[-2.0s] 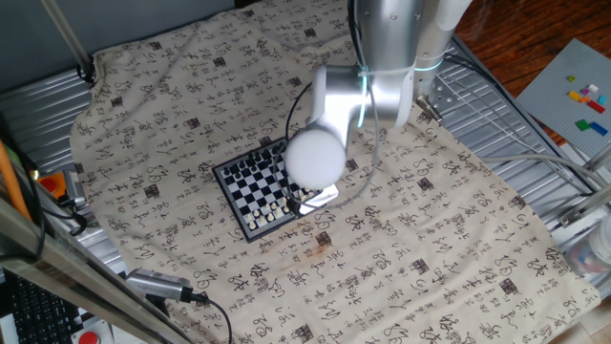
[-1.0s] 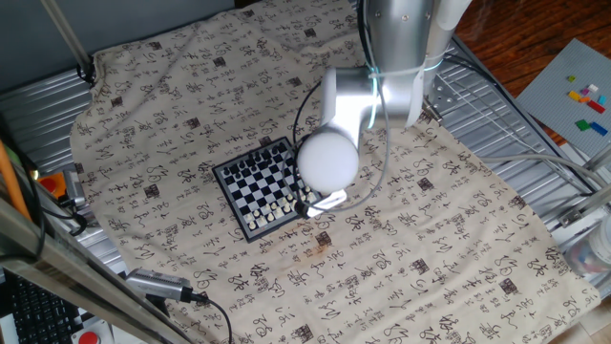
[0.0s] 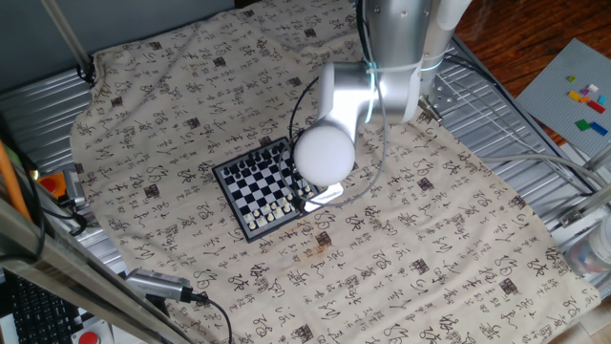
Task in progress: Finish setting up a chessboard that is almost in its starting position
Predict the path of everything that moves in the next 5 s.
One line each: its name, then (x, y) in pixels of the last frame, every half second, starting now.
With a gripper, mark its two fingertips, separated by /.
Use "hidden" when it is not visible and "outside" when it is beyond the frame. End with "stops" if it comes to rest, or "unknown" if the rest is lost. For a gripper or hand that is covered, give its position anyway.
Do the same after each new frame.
black chess pawn: hidden hidden hidden hidden hidden hidden (335, 146) (326, 133) hidden hidden hidden
robot gripper: (338, 156)/(343, 164) (337, 155)/(341, 164) (335, 153)/(340, 162) (335, 151)/(339, 160) (322, 127)/(325, 137) (329, 135)/(331, 144) (335, 141)/(334, 151) (327, 130)/(325, 140) (331, 141)/(330, 151) stops

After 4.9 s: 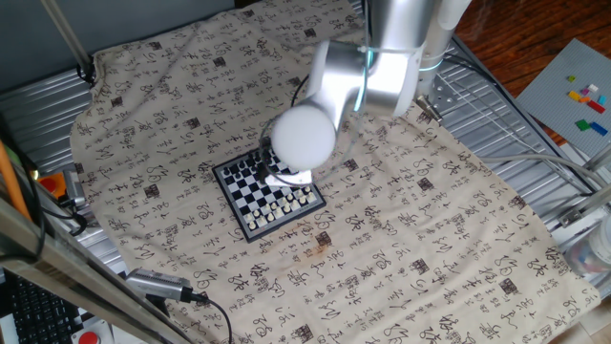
robot gripper: (331, 140)/(331, 150) (342, 153)/(343, 162) (349, 147)/(350, 157) (346, 143)/(345, 153) (338, 140)/(336, 149) (333, 141)/(330, 151) (333, 138)/(328, 148) (329, 137)/(324, 146) (326, 137)/(321, 147) stops

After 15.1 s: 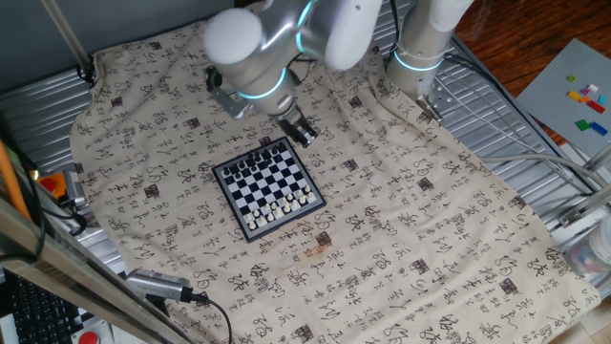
black chess pawn: (310, 140) (311, 139) (312, 138) (312, 138) (310, 139) (309, 140) (305, 141) (300, 143) (295, 146) (291, 149) (290, 151)
robot gripper: (315, 136)/(306, 144) (316, 135)/(307, 143) (317, 134)/(308, 143) (316, 134)/(308, 143) (315, 135)/(307, 144) (314, 136)/(305, 144) (309, 138)/(301, 146) (305, 140)/(296, 147) (299, 143)/(291, 150) (296, 146)/(287, 153) (295, 147)/(286, 155)

